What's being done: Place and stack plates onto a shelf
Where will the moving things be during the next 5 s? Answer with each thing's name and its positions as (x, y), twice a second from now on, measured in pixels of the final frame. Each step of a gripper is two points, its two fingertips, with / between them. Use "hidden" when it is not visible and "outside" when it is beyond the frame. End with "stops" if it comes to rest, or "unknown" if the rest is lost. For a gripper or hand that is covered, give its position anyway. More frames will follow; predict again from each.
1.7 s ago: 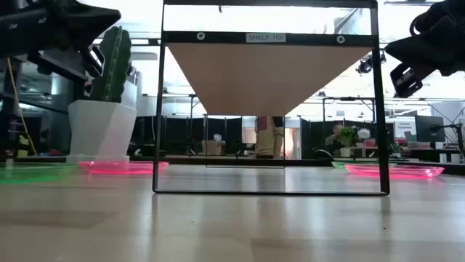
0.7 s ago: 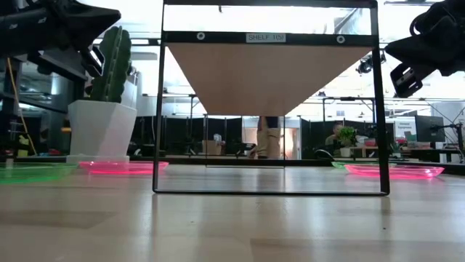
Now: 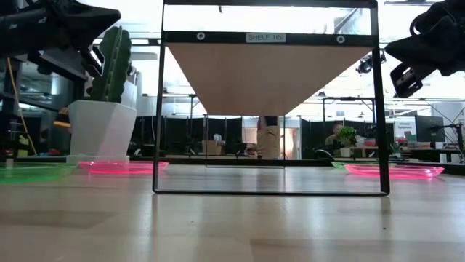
robot's right gripper: (388, 49)/(388, 49) (388, 49)/(388, 49) (388, 49)/(388, 49) (379, 30)/(379, 30) (367, 11)/(367, 13) (362, 82)/(378, 91) (378, 135)/(394, 137) (380, 154)/(394, 155) (377, 163)/(392, 164) (375, 163)/(389, 164) (379, 169)/(393, 172)

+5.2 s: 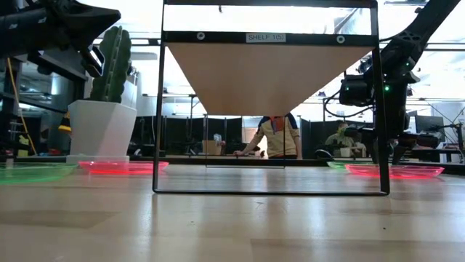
robot's right gripper: (379, 169)/(393, 172) (384, 168)/(385, 168) (372, 124)/(372, 124) (352, 68)/(352, 68) (310, 52)/(310, 52) (285, 78)/(285, 78) (282, 92)/(282, 92) (282, 94)/(282, 94) (279, 85)/(285, 93) (290, 16)/(293, 33) outside/(297, 7)

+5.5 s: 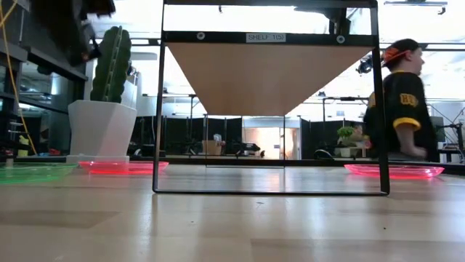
green plastic plate: (23, 172) (23, 172) (23, 172) (22, 172) (21, 155) (31, 61) hidden hidden hidden hidden hidden
robot's left gripper: (84, 35)/(80, 27) (77, 122)/(45, 113) (90, 158)/(62, 156) (70, 157)/(55, 154) (65, 135)/(65, 135) (91, 28)/(91, 28) (199, 16)/(199, 16) (224, 62)/(224, 62) (224, 71)/(224, 70) (223, 72)/(228, 68) (226, 50)/(233, 42)
robot's right gripper: outside/(295, 8) outside/(295, 10) outside/(296, 16) outside/(296, 16) outside/(296, 17) outside/(296, 17) outside/(291, 3) outside stops

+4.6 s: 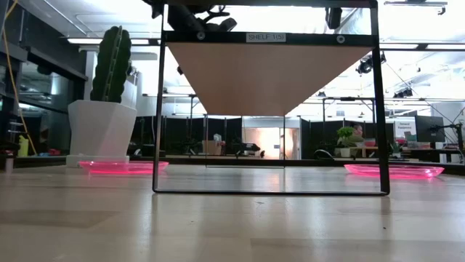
pink plastic plate: (394, 170) (394, 170) (394, 170) (394, 170) (394, 170) (397, 170) (400, 170) (403, 170) (406, 170) stops
robot's left gripper: (224, 70)/(230, 65) (225, 33)/(231, 24) outside outside stops
robot's right gripper: outside outside outside (365, 49)/(371, 65) (385, 142)/(397, 143) (379, 171)/(387, 167) (386, 177)/(389, 175) (388, 145)/(388, 145) (355, 74)/(355, 74) (367, 120)/(372, 122) (363, 159)/(377, 161)

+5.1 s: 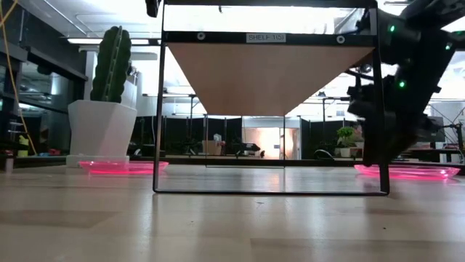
pink plastic plate: (407, 171) (402, 166) (393, 155) (370, 150) (376, 168) (376, 170) (376, 170) (360, 164) (347, 162) (344, 166) (341, 168)
robot's right gripper: (365, 164)/(378, 165) (377, 181)/(389, 178) (370, 155)/(370, 155) (349, 87)/(349, 87) (359, 97)/(360, 97) (391, 145)/(414, 150) (392, 172)/(419, 177) (397, 174)/(399, 175) (383, 156)/(383, 156) (378, 138)/(378, 138) (363, 150)/(376, 159)

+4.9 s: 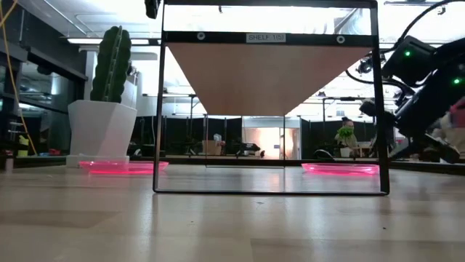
pink plastic plate: (341, 168) (341, 168) (340, 166) (332, 157) (321, 159) (324, 143) hidden hidden (322, 31) hidden hidden
robot's right gripper: (369, 155)/(380, 162) (354, 157)/(368, 164) (348, 167)/(361, 174) (357, 178)/(357, 178) (343, 154)/(343, 154) (353, 140)/(353, 140) (360, 113)/(360, 113) (330, 38)/(330, 38) (300, 40)/(300, 40) (294, 67)/(294, 67) (296, 71)/(296, 71)

